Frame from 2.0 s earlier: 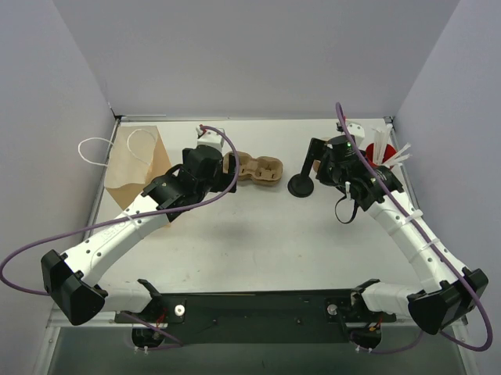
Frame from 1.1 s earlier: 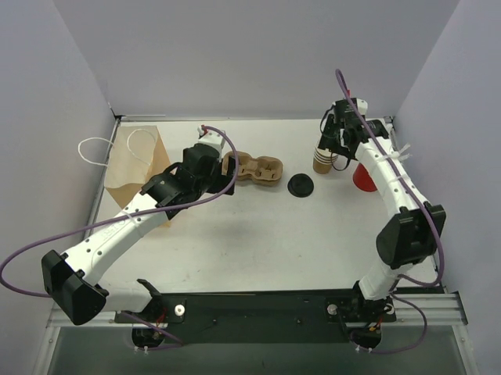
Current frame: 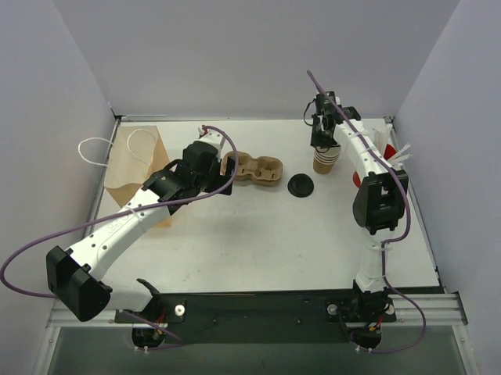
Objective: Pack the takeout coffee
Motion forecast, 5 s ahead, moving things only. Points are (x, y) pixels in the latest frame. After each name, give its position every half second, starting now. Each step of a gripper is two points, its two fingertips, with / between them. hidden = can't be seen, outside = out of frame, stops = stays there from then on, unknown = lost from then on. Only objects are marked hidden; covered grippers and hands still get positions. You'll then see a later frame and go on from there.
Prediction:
brown paper cup: (326, 155) (326, 155) (326, 155) (327, 155) (327, 155) (329, 150) (332, 143) (307, 155) (273, 206) (268, 208) (267, 207)
robot's left gripper: (201, 176)/(230, 182) (201, 176)/(229, 181) (200, 176)/(229, 181) (200, 176)/(228, 181) (200, 176)/(228, 181) (200, 176)/(228, 181) (200, 176)/(228, 181) (193, 174)/(222, 177) (184, 178)/(214, 178) (181, 179)/(211, 179) (180, 179)/(209, 178)
robot's right gripper: (316, 145)/(319, 146) (314, 145)/(317, 145) (315, 147)/(317, 147) (316, 146)/(317, 146) (317, 146)/(317, 146) (319, 142)/(319, 142) (324, 133)/(324, 133) (293, 150)/(293, 150) (259, 199)/(259, 199) (253, 205)/(253, 205) (245, 204)/(258, 201)

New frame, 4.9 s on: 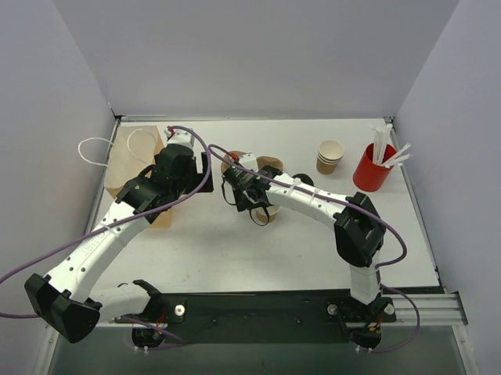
black cup lid: (301, 185) (301, 185) (301, 185) (301, 185) (301, 185) (302, 185) (302, 185) (303, 183) (302, 172) (279, 183) (269, 194)
robot's right gripper: (246, 205)/(257, 202) (267, 171)/(283, 171) (295, 170)/(316, 173) (290, 178)/(311, 180) (291, 178)/(312, 179) (293, 179)/(312, 180) (294, 179)/(311, 180) (295, 177)/(312, 178) (295, 164)/(313, 166) (267, 175)/(286, 173) (257, 187)/(276, 184)

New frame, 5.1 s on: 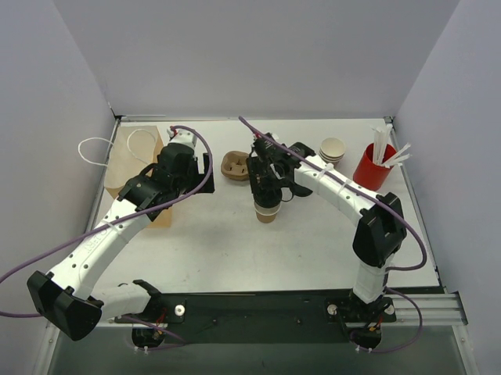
robot's right gripper: (256, 190)/(275, 186) (256, 195)/(275, 190) (255, 199)/(274, 194) stops

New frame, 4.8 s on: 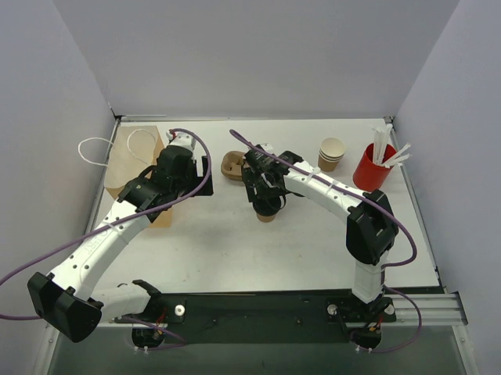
robot's left gripper: (182, 184)/(211, 183) (184, 188)/(213, 187) (187, 193)/(215, 192) (193, 192)/(221, 192) (214, 194)/(233, 194) (249, 198)/(260, 198) (252, 201)/(261, 201) stops
robot's right gripper: (255, 199)/(273, 195) (254, 198)/(272, 194) (254, 197)/(274, 193) (254, 196)/(277, 193) (273, 184)/(291, 184) (274, 194)/(282, 195) (272, 197)/(278, 197) stops

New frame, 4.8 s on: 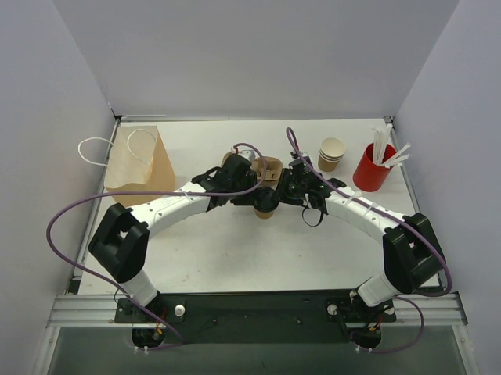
robot's left gripper: (252, 202)/(260, 202) (252, 198)/(262, 199) (243, 189)/(255, 190) (230, 183)/(244, 183) (223, 185)/(236, 184) (223, 187)/(237, 186) stops
robot's right gripper: (273, 198)/(276, 199) (272, 201)/(279, 202) (271, 200)/(285, 198) (259, 199)/(274, 189) (260, 202)/(275, 190) (257, 206)/(271, 192) (255, 203)/(270, 189) (253, 200)/(270, 188) (254, 201)/(272, 189) stops

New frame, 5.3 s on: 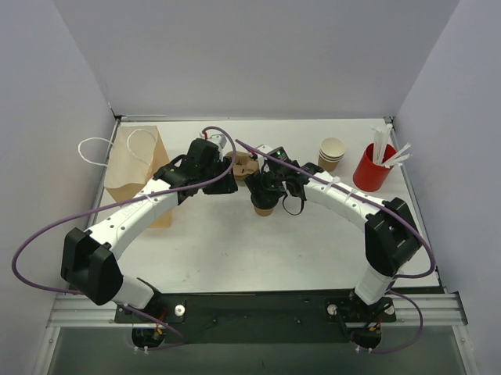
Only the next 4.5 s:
brown paper cup: (264, 201) (264, 199) (263, 196) (263, 194) (263, 193) (263, 193) (264, 193) (267, 194) (294, 203) (336, 216)
black cup lid: (265, 197) (264, 195) (263, 192) (263, 190) (263, 189) (263, 189) (265, 189) (268, 190) (295, 200) (337, 212)
robot's right gripper: (256, 201)/(274, 188) (256, 199)/(273, 189) (256, 197)/(273, 188) (255, 193)/(272, 185) (255, 193)/(272, 185) (255, 192)/(273, 185) (257, 193)/(274, 187) (258, 192)/(276, 186) (282, 201)/(301, 198) (326, 209)/(346, 213)

